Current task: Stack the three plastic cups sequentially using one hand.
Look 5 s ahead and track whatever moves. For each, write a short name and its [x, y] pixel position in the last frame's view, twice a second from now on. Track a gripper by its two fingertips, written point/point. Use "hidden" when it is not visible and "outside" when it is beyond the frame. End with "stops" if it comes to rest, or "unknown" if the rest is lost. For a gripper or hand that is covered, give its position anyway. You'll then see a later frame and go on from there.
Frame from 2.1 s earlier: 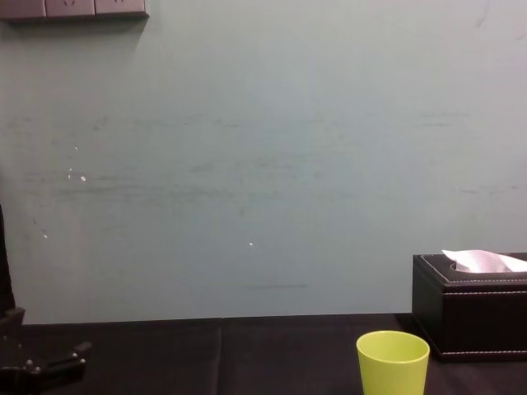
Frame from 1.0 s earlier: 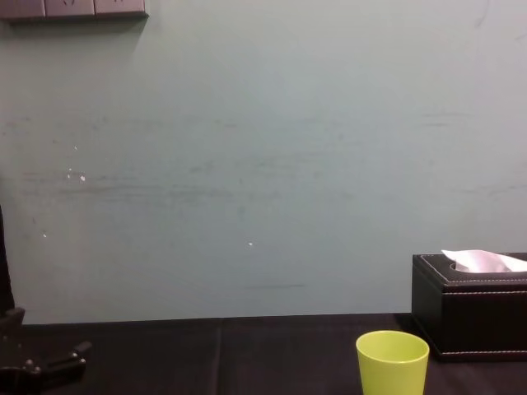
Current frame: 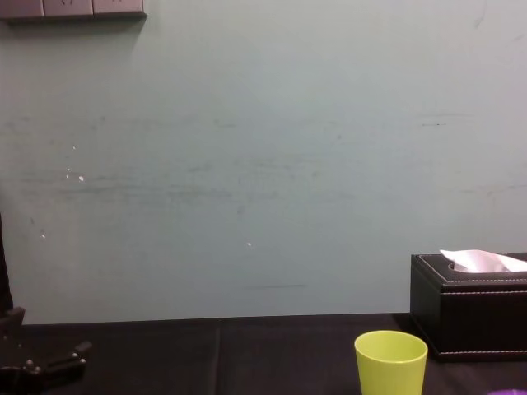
purple plastic cup: [508, 393] [471, 351] [435, 308] [415, 295] [406, 300] [398, 305] [395, 336] [393, 361] stops
right gripper: outside outside [399, 286]/[429, 266] [393, 290]/[423, 269] [385, 295]/[413, 275] [376, 300]/[403, 281] [374, 307]/[410, 281] [373, 310]/[416, 279] [379, 300]/[421, 270] [449, 358]/[486, 314] outside

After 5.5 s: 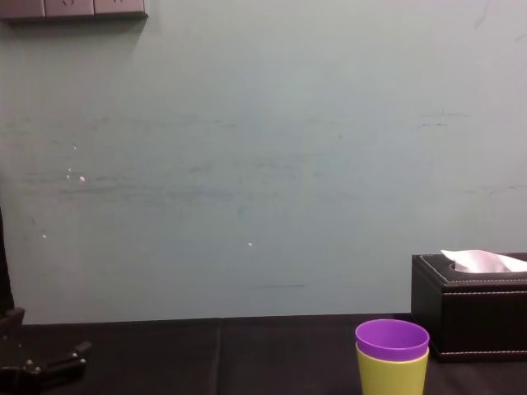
blue plastic cup: hidden hidden hidden hidden hidden hidden hidden hidden [371, 391] [379, 350] [387, 309]

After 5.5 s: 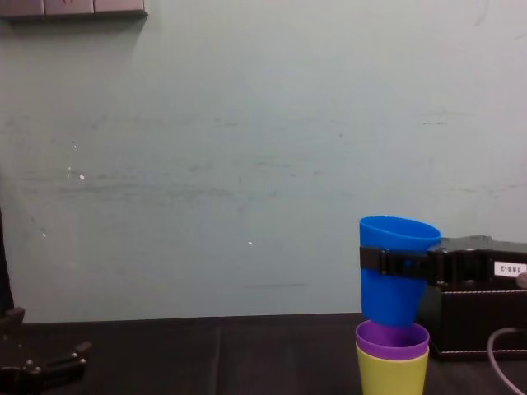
blue plastic cup: [395, 268] [397, 285] [399, 305] [396, 322] [394, 339] [393, 353] stops
right gripper: [363, 258]/[390, 245] [364, 274]/[391, 260] [365, 299]/[393, 281] [378, 299]/[416, 280] [392, 299]/[439, 279] [409, 301]/[463, 280] [441, 311]/[495, 287] [473, 321]/[525, 295] stops

